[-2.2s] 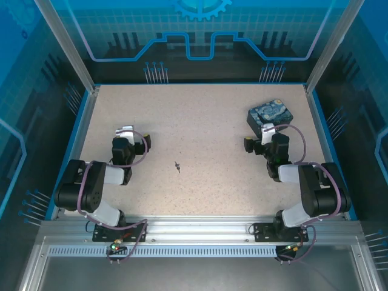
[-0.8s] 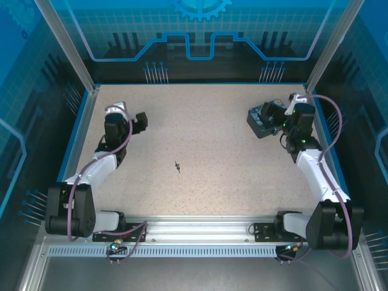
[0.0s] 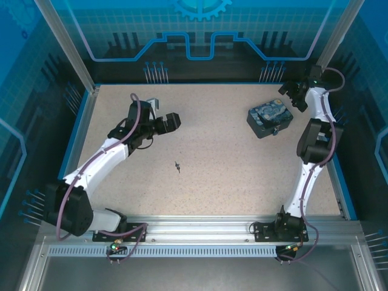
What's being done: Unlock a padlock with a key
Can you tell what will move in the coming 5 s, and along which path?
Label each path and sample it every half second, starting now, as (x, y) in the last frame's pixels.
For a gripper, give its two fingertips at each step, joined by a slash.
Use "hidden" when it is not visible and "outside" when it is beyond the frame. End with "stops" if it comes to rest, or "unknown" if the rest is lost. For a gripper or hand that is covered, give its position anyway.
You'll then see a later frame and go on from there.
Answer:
blue Starry Night tin box: (270, 118) (264, 124) (248, 134) (232, 144) (223, 148) (217, 147) (213, 145) stops
small metal padlock: (275, 132) (270, 136) (254, 148) (238, 159) (227, 163) (216, 163) (212, 162) stops
robot's left gripper: (156, 122)/(175, 118) (162, 124)/(181, 119) (166, 134)/(184, 129) (188, 148)/(205, 143) (200, 145)/(216, 138) (193, 136)/(208, 126) (191, 140)/(205, 131) (188, 138)/(203, 129) (164, 120)/(180, 110) (136, 133)/(149, 118) (127, 141)/(135, 123)
robot's right gripper: (286, 92)/(299, 105) (271, 103)/(279, 111) (231, 119)/(245, 129) (240, 129)/(253, 139) (235, 135)/(247, 143) (224, 139)/(236, 148) (222, 135)/(234, 145) (226, 127)/(242, 138) (235, 122)/(253, 129) (181, 156)/(194, 154) (173, 165)/(181, 162)

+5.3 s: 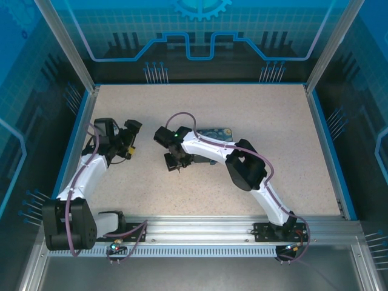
small keys on a ring: (178, 167) (177, 167) (177, 168) (178, 170) hidden (218, 173) (216, 169) (216, 169) (217, 167) (217, 165) (212, 141)
robot's left gripper: (131, 145)/(138, 127) (132, 145)/(139, 127) (135, 146)/(142, 128) (139, 154)/(149, 136) (157, 154)/(170, 140) (185, 164)/(198, 152) (207, 161)/(214, 152) (213, 160)/(217, 155) (215, 160)/(218, 157) (218, 160)/(218, 160) (215, 125)/(215, 125)
robot's right gripper: (174, 165)/(183, 163) (174, 166)/(182, 164) (178, 165)/(178, 165) (181, 167)/(181, 167) (204, 168)/(204, 168) (219, 171)/(220, 171) (218, 167)/(219, 167) (219, 167)/(219, 167) (220, 167)/(221, 167) (220, 167)/(224, 167) (231, 147)/(241, 152)

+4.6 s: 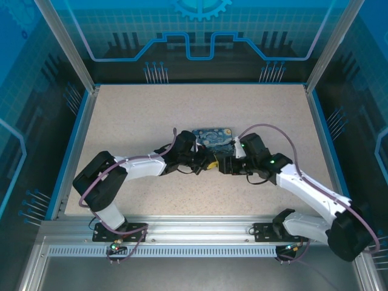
small keys on a ring: (217, 165) (211, 135) (202, 124) (195, 119) (195, 117) (193, 117) (192, 117) (191, 118) (193, 120) (208, 128) (226, 139)
robot's left gripper: (217, 159)/(217, 159) (212, 120)/(212, 120) (197, 114)/(197, 114) (188, 111)/(188, 111) (186, 108)/(186, 108) (185, 108)/(185, 108) (185, 108)/(185, 108) (184, 108)/(185, 108) (183, 112)/(187, 106) (171, 116)/(182, 105) (181, 151)/(198, 147)
robot's right gripper: (221, 164)/(229, 164) (231, 143)/(240, 149) (229, 119)/(233, 125) (208, 108)/(211, 115) (198, 109)/(200, 114) (195, 111)/(196, 114) (194, 111)/(195, 113) (194, 112)/(194, 112) (196, 114)/(197, 115) (210, 124)/(210, 124) (237, 135)/(237, 135)

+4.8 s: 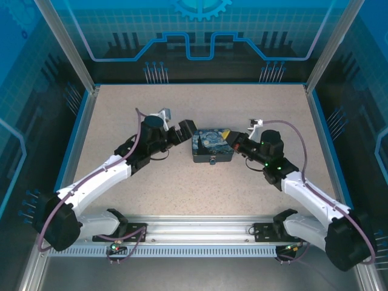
blue Starry Night tin box: (212, 145) (212, 145) (212, 145) (213, 143) (214, 141) (216, 140) (217, 140) (219, 140) stops
small keys on a ring: (221, 136) (232, 145) (230, 142) stops
robot's left gripper: (177, 132)/(193, 124) (197, 166)/(215, 169) (202, 161)/(220, 165) (205, 158)/(222, 162) (208, 155)/(225, 159) (213, 154)/(228, 155) (216, 153)/(229, 152) (219, 154)/(231, 153) (221, 153)/(230, 152) (222, 154)/(234, 153) (210, 152)/(227, 150)
robot's right gripper: (227, 132)/(227, 132) (237, 140)/(237, 140) (234, 137)/(234, 137) stops

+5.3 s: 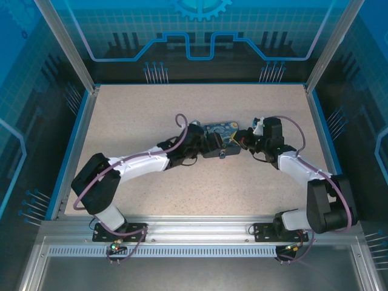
robot's left gripper: (199, 143)/(217, 137) (204, 118)/(220, 102) (204, 118)/(217, 99) (205, 116)/(217, 97) (207, 112)/(218, 92) (215, 126)/(227, 107) (206, 156)/(222, 144) (210, 162)/(225, 160) (213, 157)/(226, 160) (214, 154)/(225, 158) (219, 148)/(230, 153)

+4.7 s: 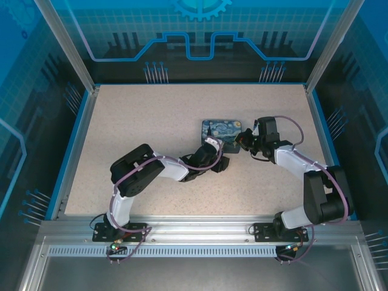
blue Starry Night tin box: (221, 136) (225, 134) (227, 132) (228, 131) (229, 130) (229, 129) (230, 129) stops
small metal padlock: (221, 152) (224, 148) (226, 145) (227, 144) (227, 143) (228, 142) (228, 141) (229, 140) stops
robot's left gripper: (215, 151)/(226, 156) (223, 146)/(235, 150) (225, 141)/(235, 142) (222, 144)/(233, 145) (222, 143)/(233, 144) (224, 143)/(232, 144) (226, 143)/(231, 143) stops
robot's right gripper: (239, 138)/(239, 139) (238, 140)/(238, 140) (238, 138)/(239, 139) (238, 138)/(238, 139) (238, 138)/(238, 139) (238, 138)/(238, 139) (238, 137)/(238, 138) (238, 137)/(238, 137) (238, 139)/(238, 140) (245, 118)/(245, 118) (241, 116)/(241, 116)

